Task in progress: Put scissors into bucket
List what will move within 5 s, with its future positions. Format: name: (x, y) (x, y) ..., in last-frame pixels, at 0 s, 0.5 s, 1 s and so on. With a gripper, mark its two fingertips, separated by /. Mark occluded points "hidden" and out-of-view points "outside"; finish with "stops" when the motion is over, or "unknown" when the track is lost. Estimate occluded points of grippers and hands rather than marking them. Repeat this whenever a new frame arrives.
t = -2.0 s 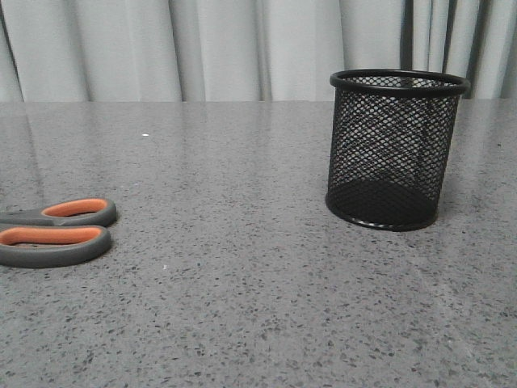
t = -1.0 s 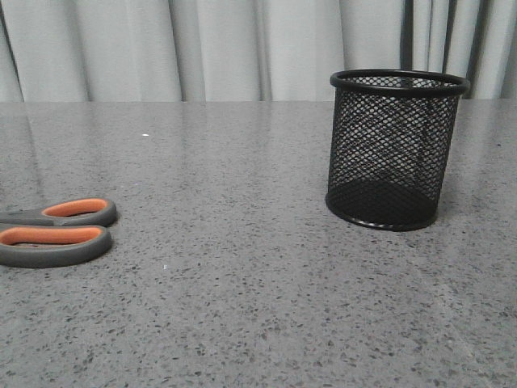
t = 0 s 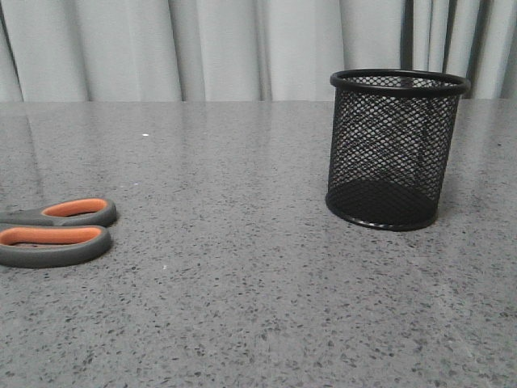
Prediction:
grey and orange scissors: (52, 232) (52, 232) (52, 232) (52, 232) (52, 232) (52, 232) (52, 232) (52, 232) (52, 232) (53, 231) (60, 192)

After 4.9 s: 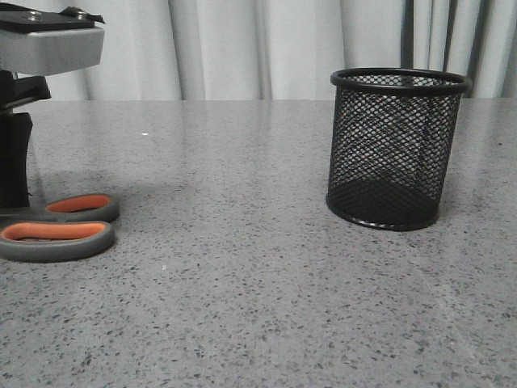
grey and orange scissors: (57, 227) (73, 52) hidden hidden hidden hidden hidden hidden hidden (413, 18) (457, 37)
robot's left gripper: outside (3, 57)/outside outside outside outside outside outside outside stops

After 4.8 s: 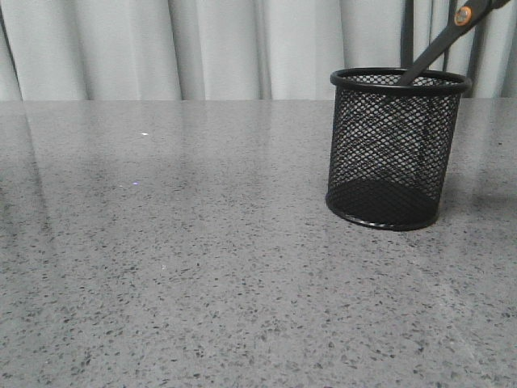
grey and orange scissors: (453, 31) (458, 46) (458, 61) (459, 74) (451, 74) stops

